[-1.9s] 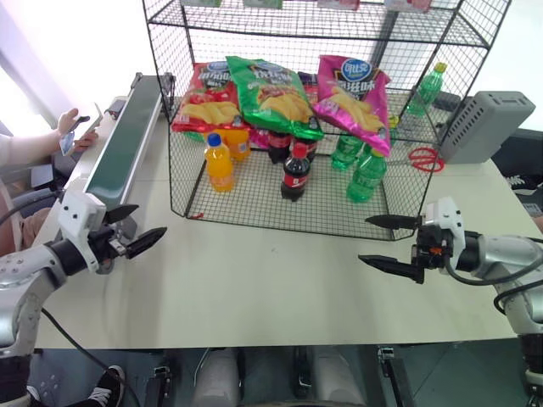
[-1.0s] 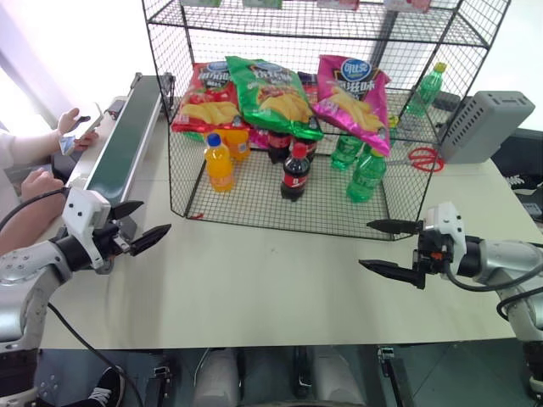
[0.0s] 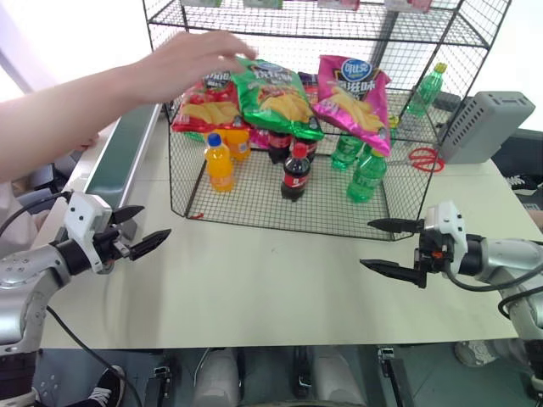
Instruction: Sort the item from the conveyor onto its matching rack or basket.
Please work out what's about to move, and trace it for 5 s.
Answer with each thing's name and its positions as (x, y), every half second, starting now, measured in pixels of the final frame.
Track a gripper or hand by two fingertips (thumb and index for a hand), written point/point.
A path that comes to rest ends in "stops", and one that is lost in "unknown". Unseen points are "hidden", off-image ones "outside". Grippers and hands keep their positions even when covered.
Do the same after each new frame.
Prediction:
pink chip bag: (353, 101) (353, 101) (325, 121) (261, 110) (196, 99) (142, 92) (136, 105) (123, 128) (110, 157) (94, 190) (76, 216)
left gripper: (145, 207)/(171, 229) (145, 207)/(172, 229) (146, 203)/(173, 226) (147, 208)/(173, 230) (147, 213)/(173, 234) (145, 220)/(170, 240) (128, 215)/(156, 237) (100, 231)/(133, 252) (30, 258)/(79, 276) (23, 259)/(63, 286) (43, 247)/(70, 276)
right gripper: (367, 223)/(359, 260) (367, 224)/(360, 261) (367, 223)/(360, 260) (365, 221)/(357, 259) (363, 219)/(355, 257) (360, 218)/(352, 255) (342, 215)/(338, 251) (299, 213)/(294, 248) (279, 216)/(276, 255) stops
human hand on the left: outside outside outside outside outside (77, 109)/(95, 129) outside (76, 109)/(93, 130) (76, 109)/(95, 130) (71, 110)/(91, 131) (66, 112)/(87, 133)
human hand on the right: (243, 68)/(256, 54) (334, 77)/(353, 58) (312, 95)/(330, 87) (256, 93)/(271, 90) (199, 91)/(212, 93) (155, 84)/(169, 87) (137, 87)/(144, 78) (10, 227)/(20, 230) outside outside outside

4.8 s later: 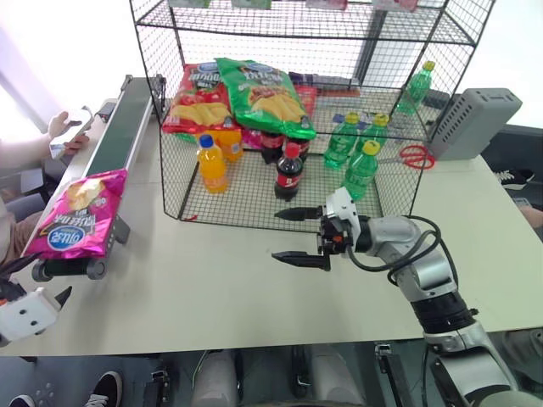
pink chip bag: (79, 216) (72, 215) (65, 213) (102, 212) (204, 214) (247, 217) (283, 191) (332, 153) (384, 102) (357, 92) (355, 89)
left gripper: (42, 252)/(72, 286) (45, 239)/(67, 261) (48, 226)/(62, 237) (85, 215)/(96, 219) (174, 206)/(187, 211) (216, 207)/(228, 212) (216, 208)/(222, 221) (216, 205)/(219, 227) (230, 189)/(241, 213) (235, 194)/(249, 218) (235, 197)/(249, 221)
right gripper: (274, 215)/(271, 255) (276, 213)/(273, 253) (278, 211)/(274, 251) (284, 213)/(283, 249) (296, 220)/(305, 248) (305, 223)/(299, 257) (317, 214)/(310, 235) (342, 186)/(333, 193) (392, 123)/(384, 131) (394, 106)/(386, 101) (391, 88)/(369, 114)

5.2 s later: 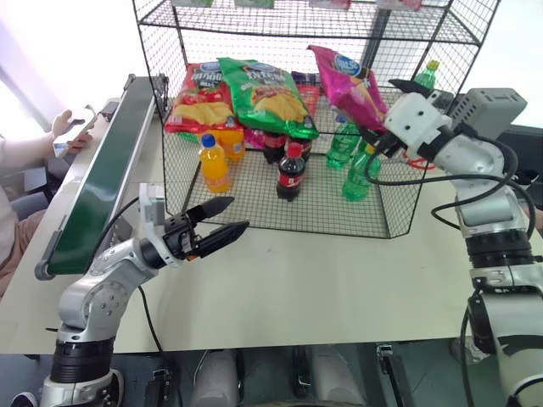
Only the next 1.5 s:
pink chip bag: (352, 90) (351, 91) (362, 89) (373, 87)
right gripper: (388, 81)/(355, 125) (366, 95)/(345, 125) (386, 95)/(361, 115) (407, 96)/(377, 104)

